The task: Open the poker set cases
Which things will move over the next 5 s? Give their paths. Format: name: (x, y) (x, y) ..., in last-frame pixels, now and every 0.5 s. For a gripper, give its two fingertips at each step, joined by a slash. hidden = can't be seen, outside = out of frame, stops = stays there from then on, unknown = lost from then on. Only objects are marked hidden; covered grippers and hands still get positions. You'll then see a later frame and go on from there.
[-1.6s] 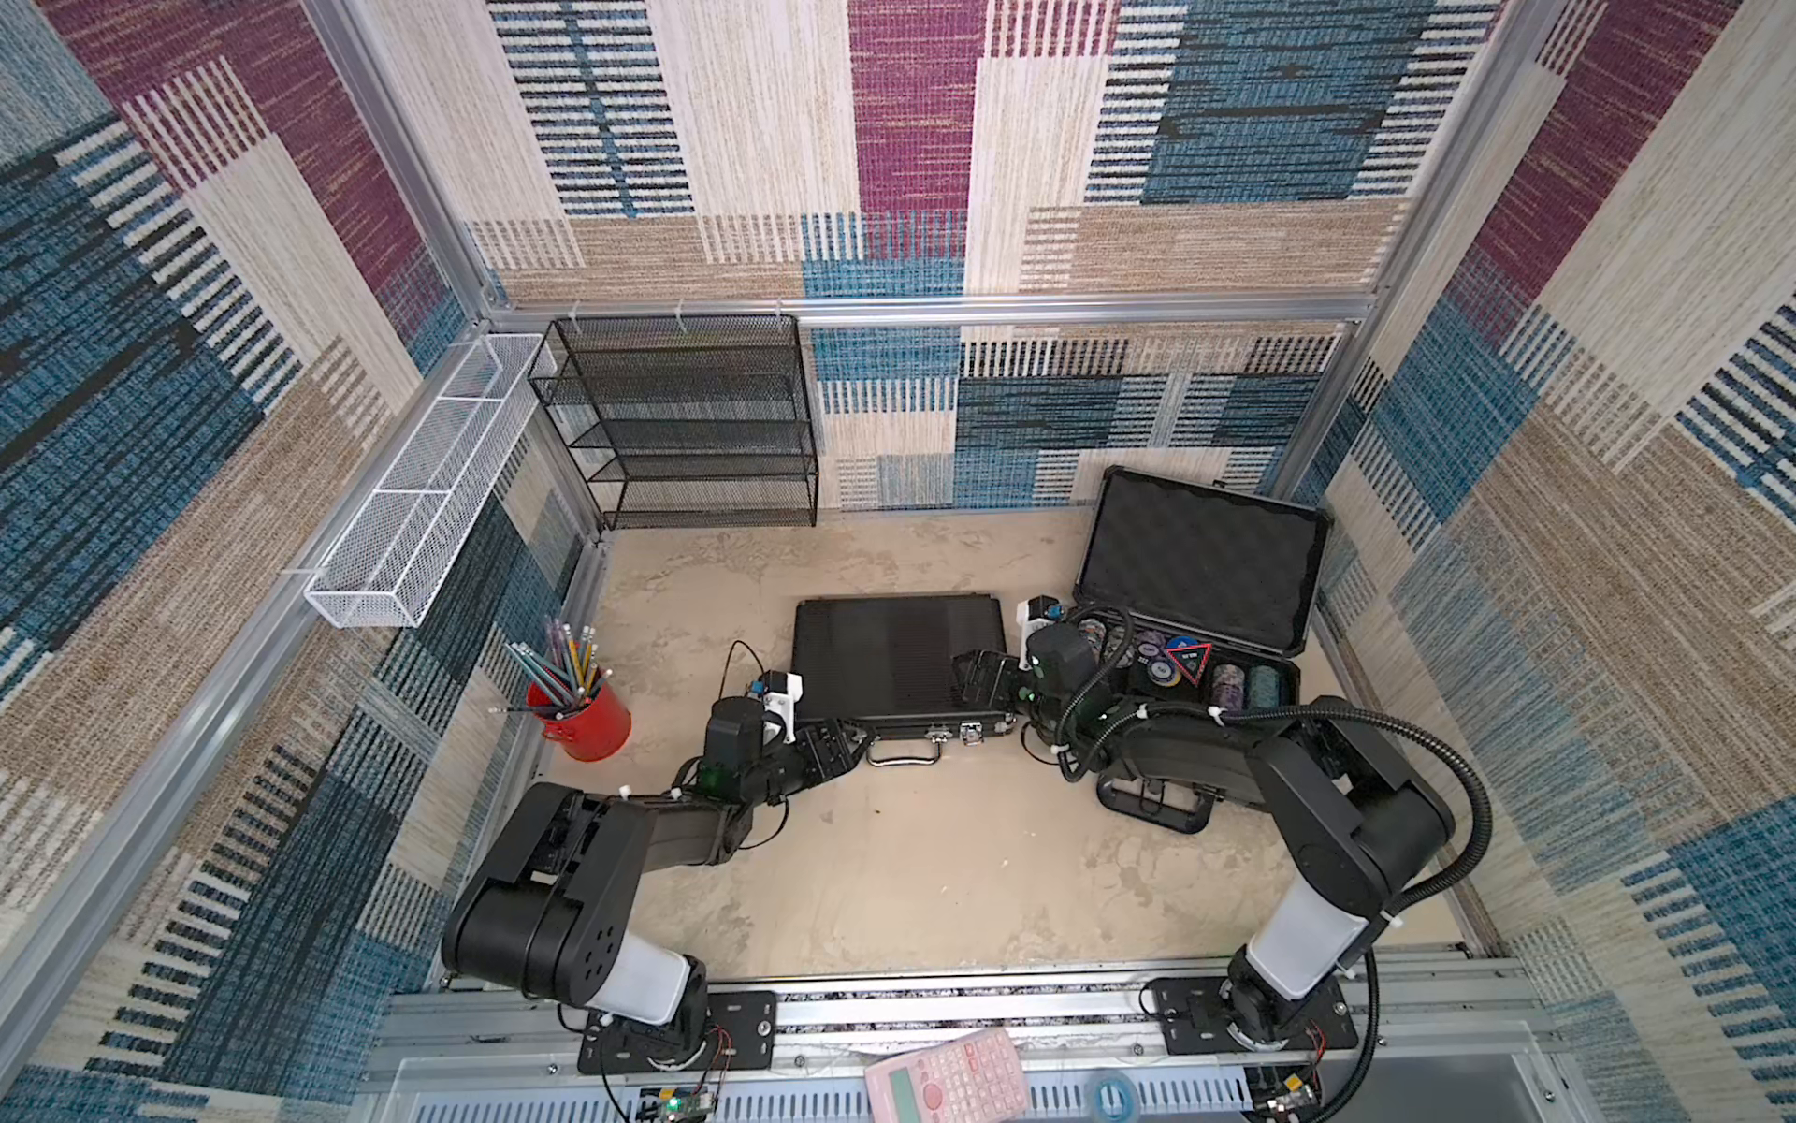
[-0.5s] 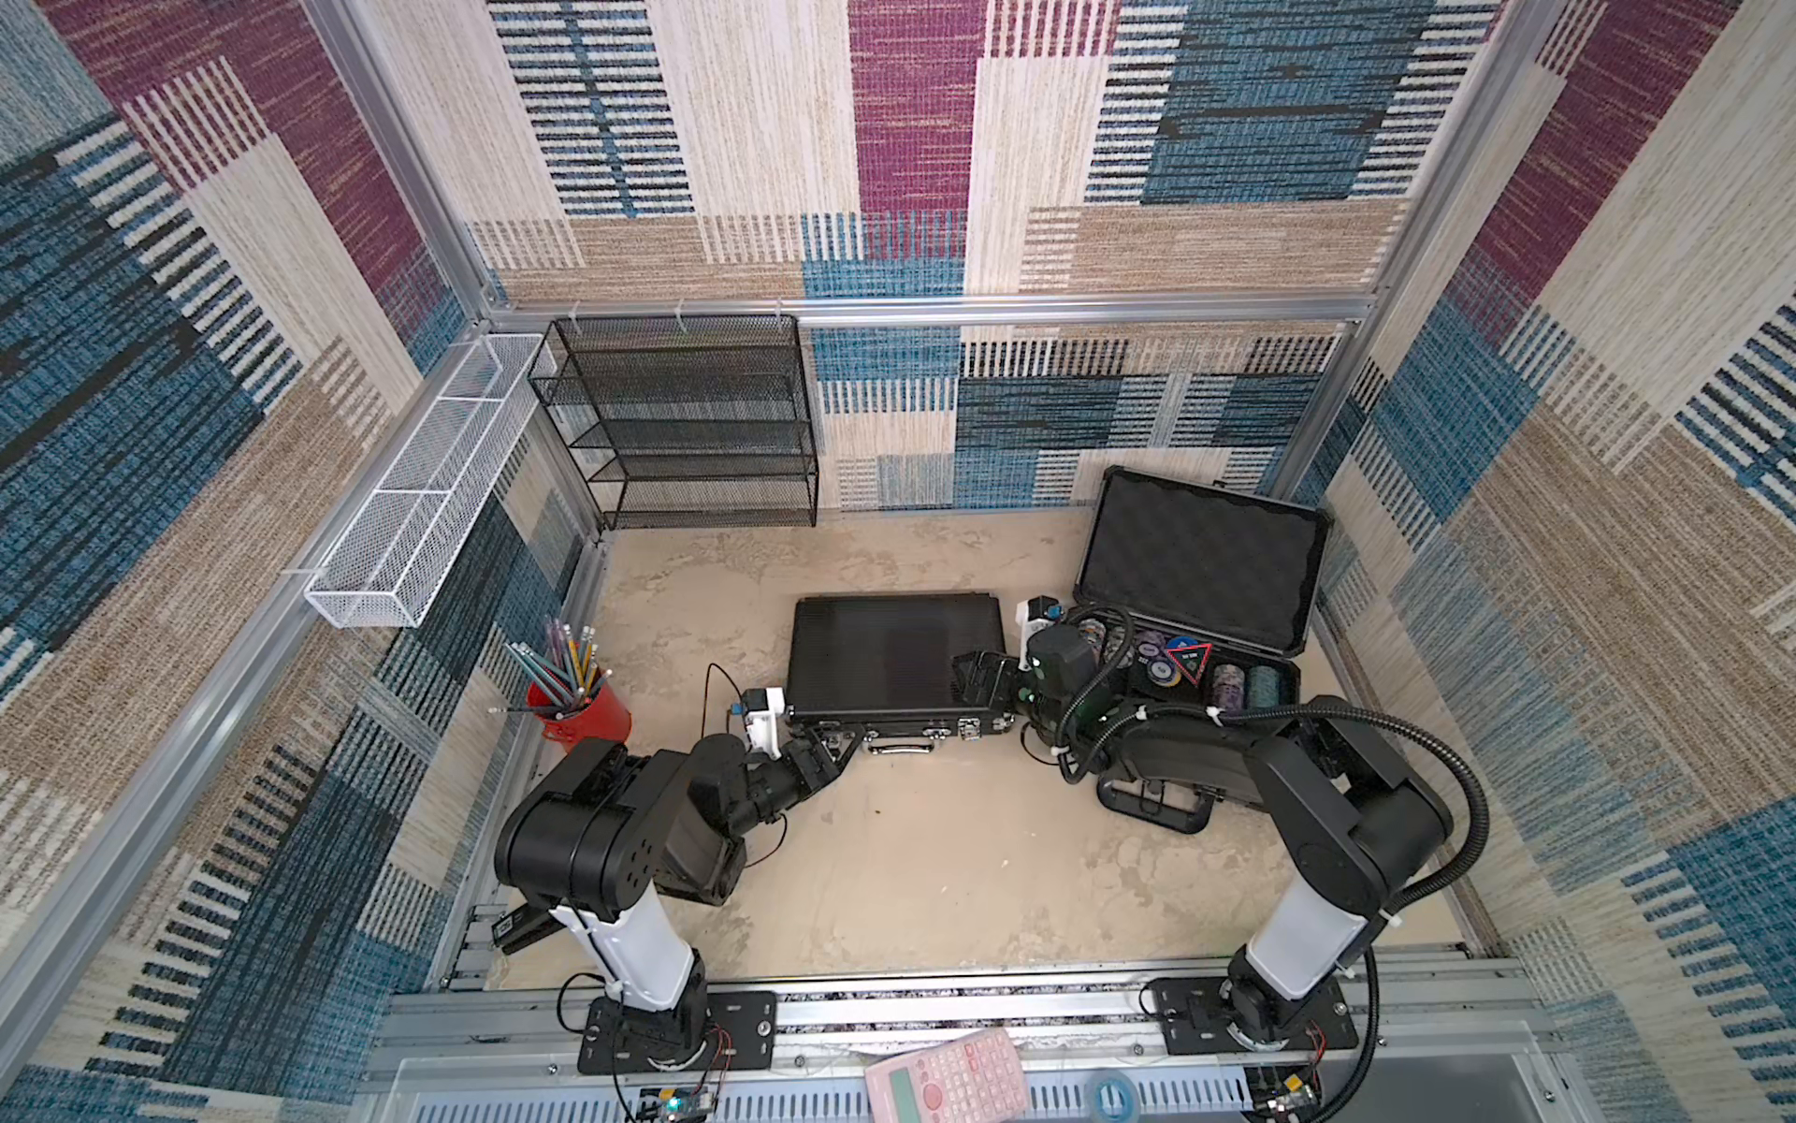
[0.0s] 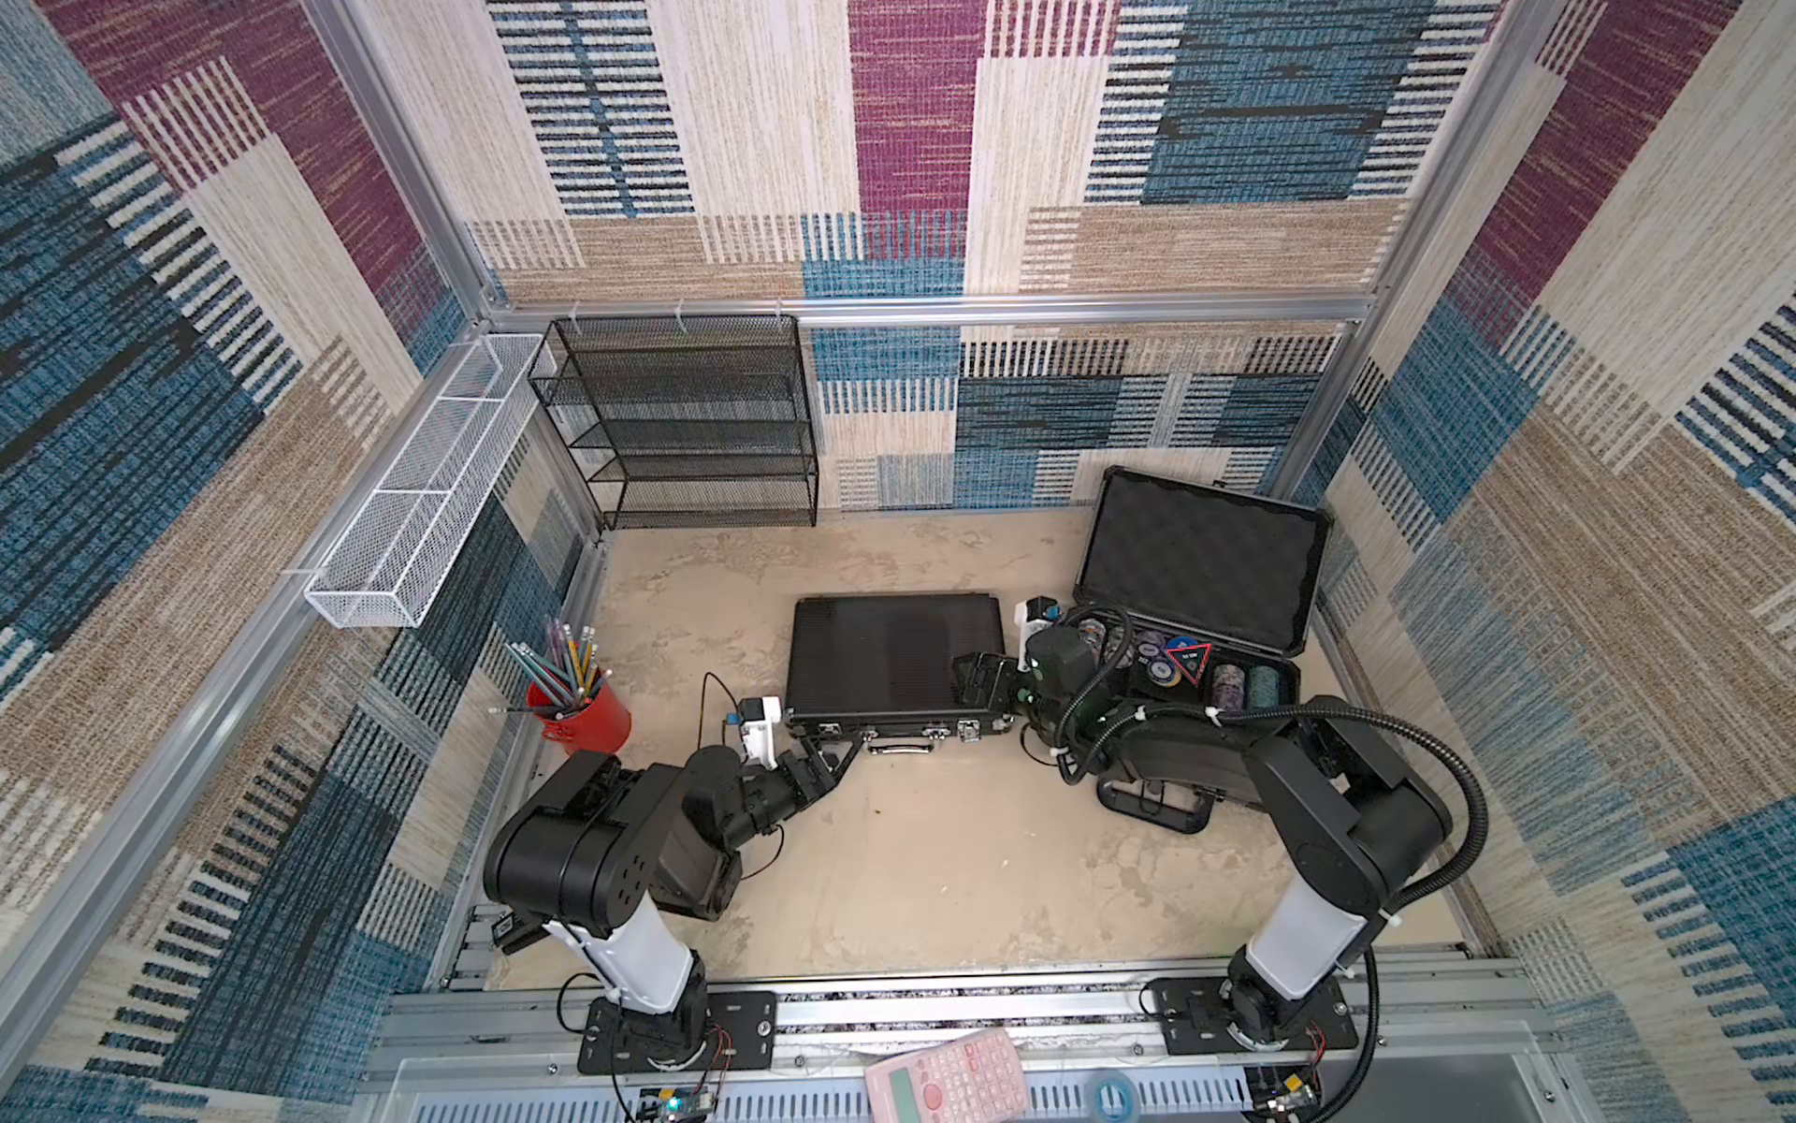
robot's left gripper: (837, 759)/(861, 740) (830, 758)/(854, 739) (801, 732)/(846, 714) (814, 751)/(856, 732) (823, 732)/(850, 716) (832, 742)/(853, 721) (824, 752)/(846, 729) (809, 758)/(832, 731) (796, 736)/(835, 710) (815, 744)/(851, 723) (823, 733)/(848, 716)

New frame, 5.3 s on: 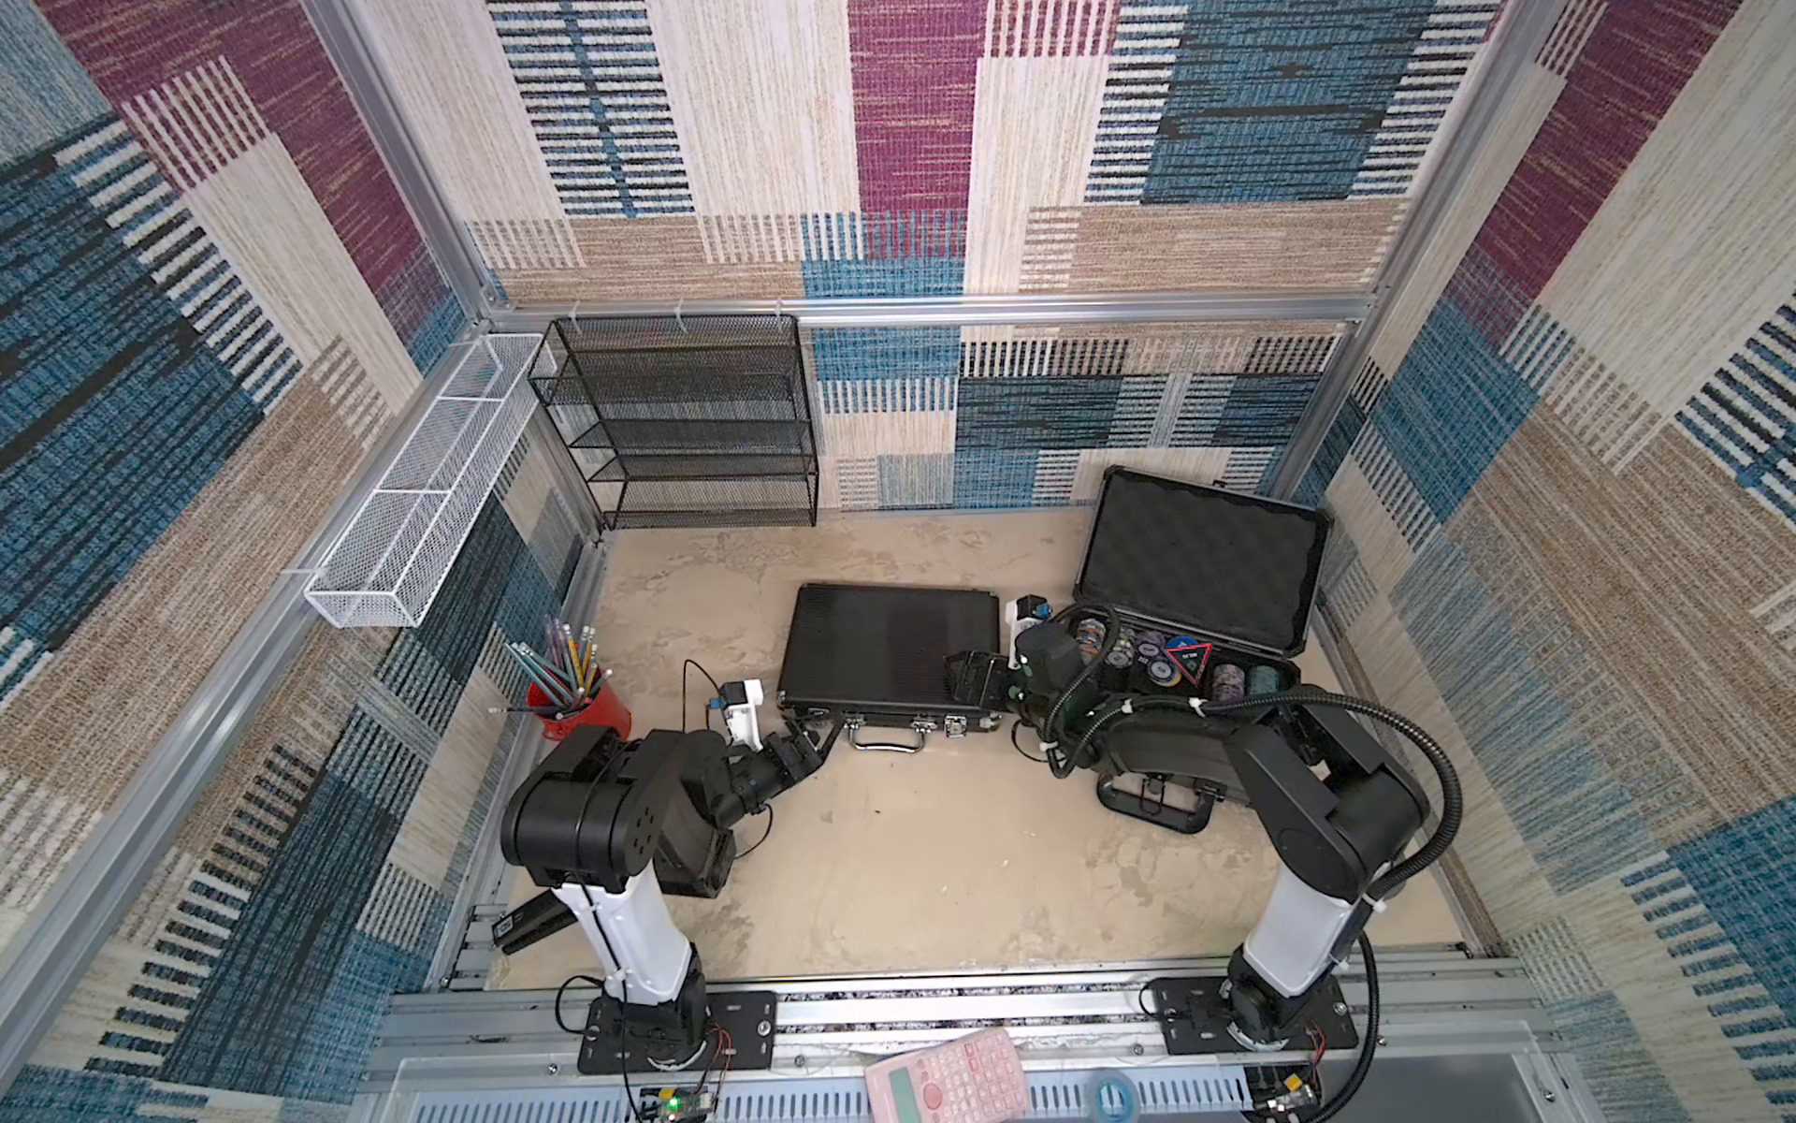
robot's left gripper: (816, 737)/(841, 718) (809, 737)/(840, 712) (817, 731)/(845, 711) (817, 727)/(840, 712) (815, 737)/(837, 718) (813, 739)/(832, 717) (812, 737)/(829, 714) (793, 709)/(822, 690) (777, 736)/(819, 708) (758, 719)/(806, 686) (762, 708)/(810, 674)

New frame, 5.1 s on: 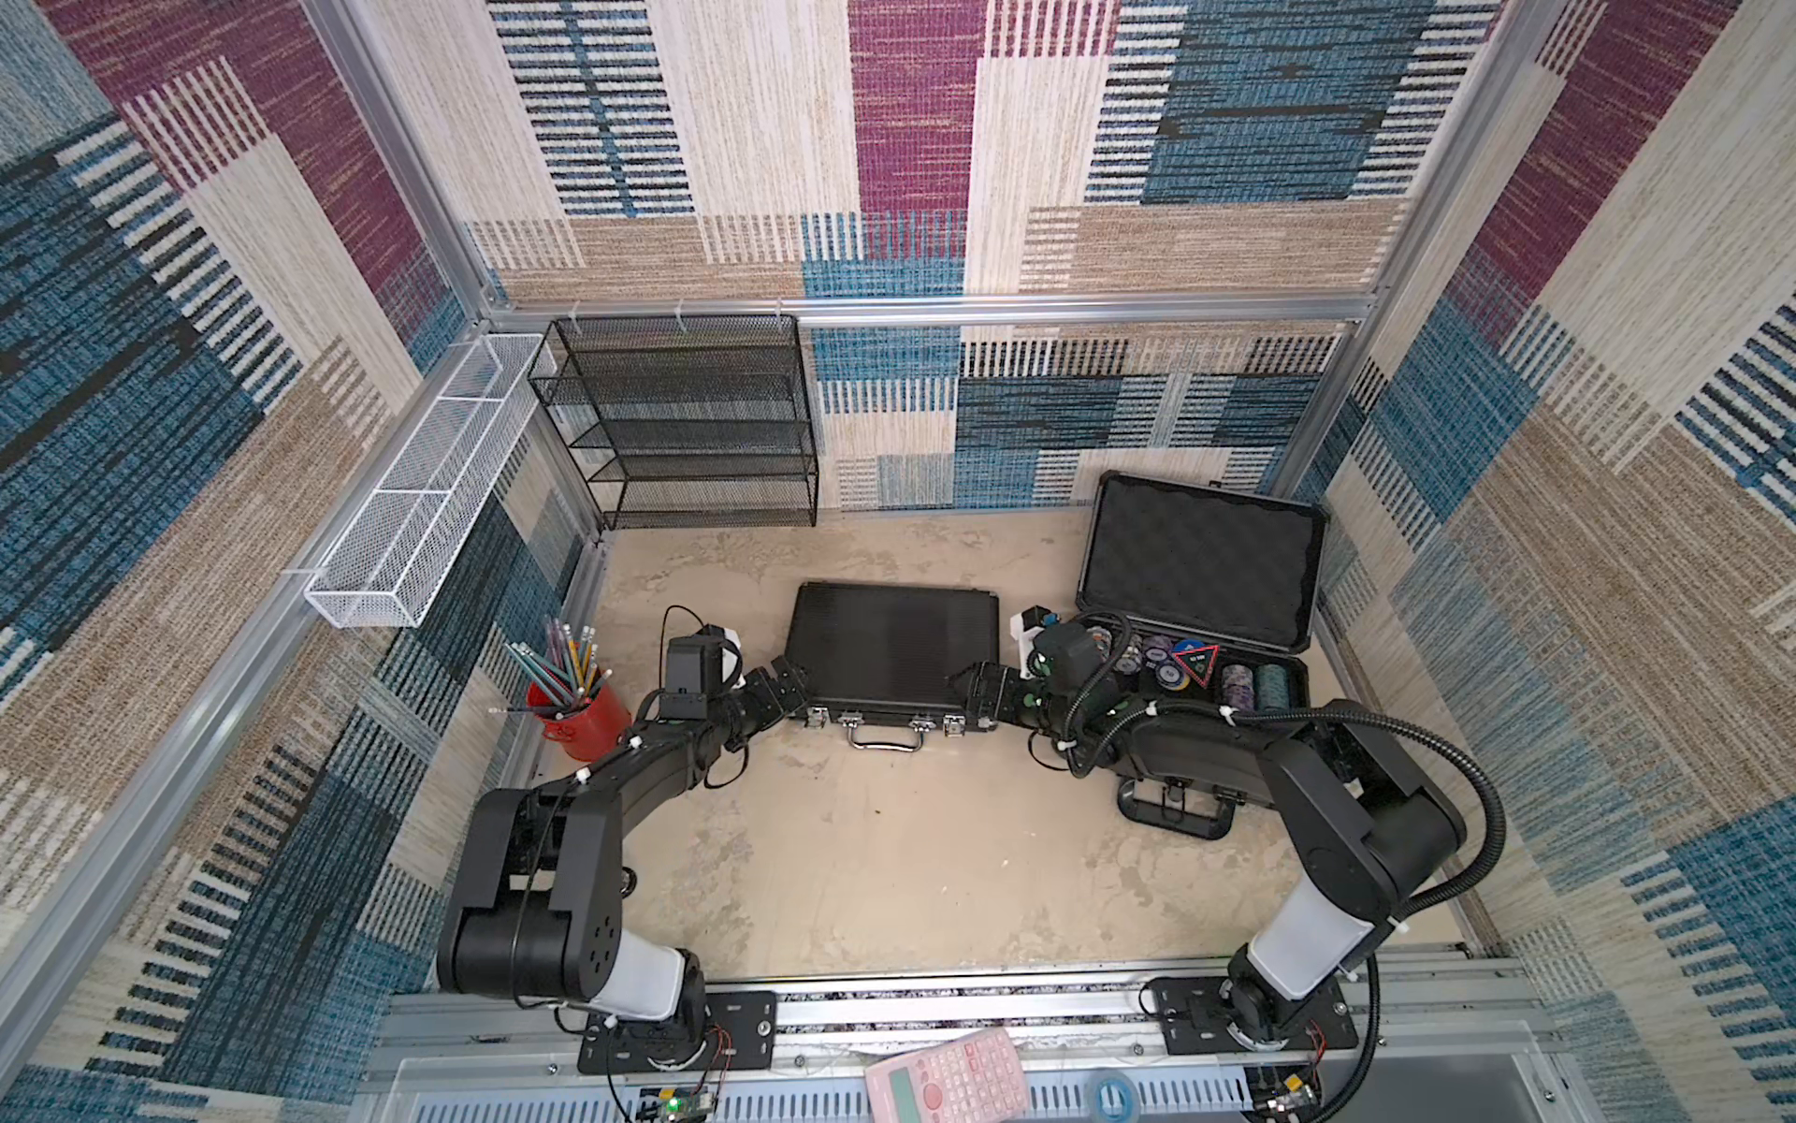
robot's left gripper: (765, 709)/(812, 675) (776, 696)/(817, 667) (779, 691)/(818, 661) (786, 687)/(821, 656) (788, 682)/(822, 651) (788, 681)/(822, 650) (754, 684)/(799, 653) (740, 706)/(789, 674) (771, 696)/(806, 676) (788, 692)/(814, 680) (790, 696)/(809, 688)
robot's right gripper: (950, 682)/(1000, 694) (949, 681)/(999, 694) (956, 679)/(1004, 694) (961, 675)/(1006, 694) (962, 673)/(1004, 695) (964, 673)/(1002, 696) (962, 653)/(998, 676) (951, 609)/(986, 629) (952, 595)/(988, 615) (958, 575)/(995, 595) (958, 548)/(995, 568)

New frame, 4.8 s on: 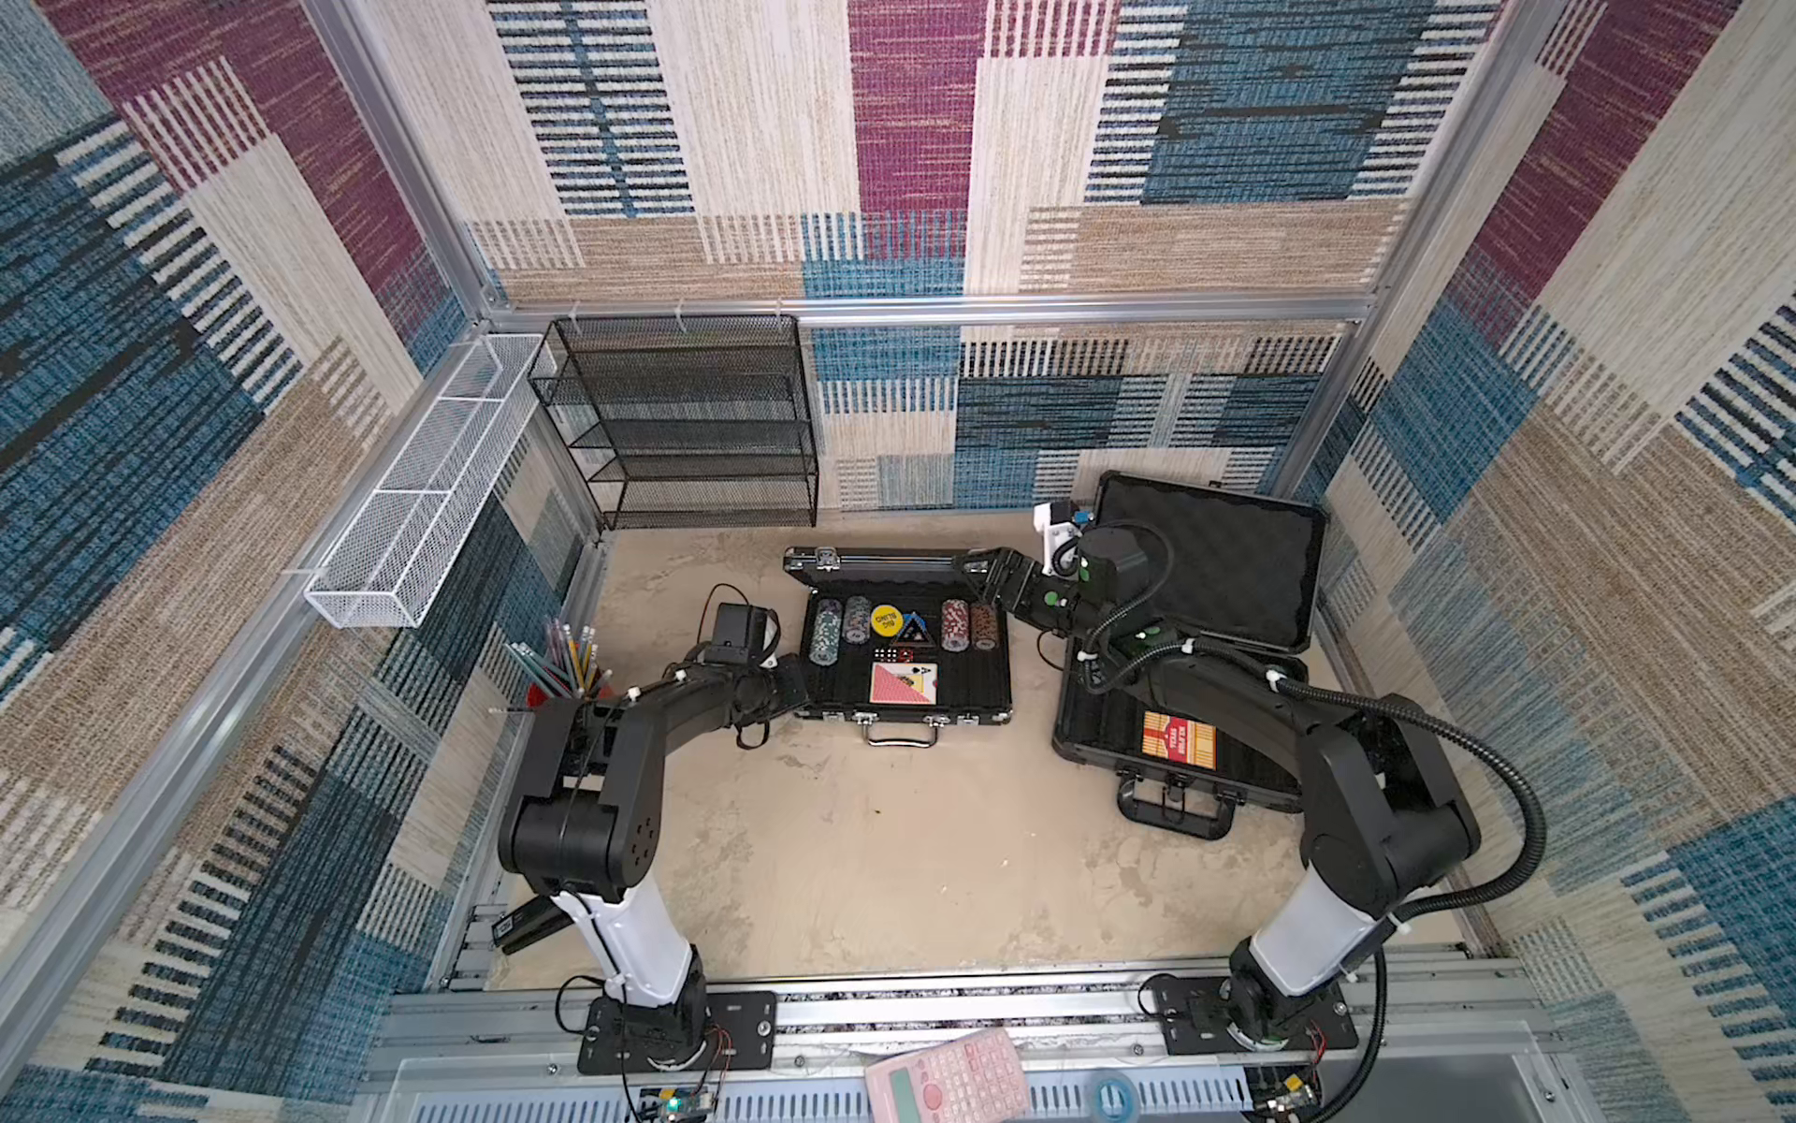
black poker case with silver latches: (901, 637) (901, 618) (904, 600) stops
robot's left gripper: (790, 696)/(813, 686) (790, 696)/(809, 689) (791, 695)/(810, 687) (791, 694)/(810, 686) (787, 695)/(815, 683) (771, 702)/(813, 683) (736, 694)/(794, 669) (670, 692)/(738, 667) (652, 695)/(724, 681) (664, 685)/(733, 676) (666, 680)/(737, 672)
robot's right gripper: (957, 561)/(995, 581) (960, 528)/(996, 548) (958, 505)/(993, 525) (959, 498)/(995, 518) (968, 520)/(1006, 536) (1014, 590)/(1065, 590) (1086, 652)/(1155, 642) (1151, 652)/(1230, 650) stops

